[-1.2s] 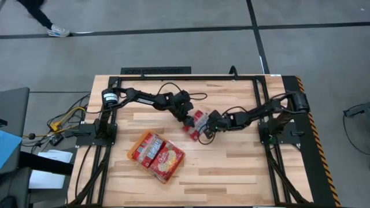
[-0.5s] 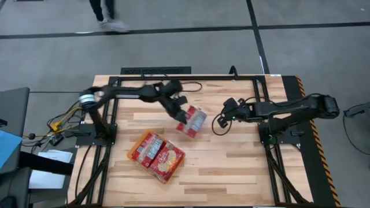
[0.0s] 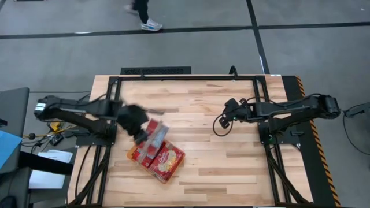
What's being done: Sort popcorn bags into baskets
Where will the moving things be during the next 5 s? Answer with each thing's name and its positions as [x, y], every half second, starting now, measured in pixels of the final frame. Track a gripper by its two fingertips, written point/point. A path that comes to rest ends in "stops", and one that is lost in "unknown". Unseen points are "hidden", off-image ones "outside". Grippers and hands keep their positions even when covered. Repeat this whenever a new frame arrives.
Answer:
red popcorn bag in clear wrapper: [153, 138] [153, 145] [154, 151] stops
robot's left gripper: [148, 138]/[148, 138] [141, 151]/[141, 151] [140, 150]/[142, 152] [139, 148]/[141, 151] [134, 114]/[131, 119] [114, 101]/[111, 107] [103, 97]/[97, 103] [135, 119]/[133, 125] [144, 124]/[142, 131] stops
robot's right gripper: [224, 112]/[224, 111] [223, 112]/[223, 112] [223, 112]/[224, 111] [218, 110]/[219, 109] [226, 94]/[226, 92] [250, 95]/[250, 93] [254, 101]/[253, 100] [242, 107]/[242, 106] [234, 117]/[234, 116] [236, 116]/[235, 115] [233, 119]/[233, 118]

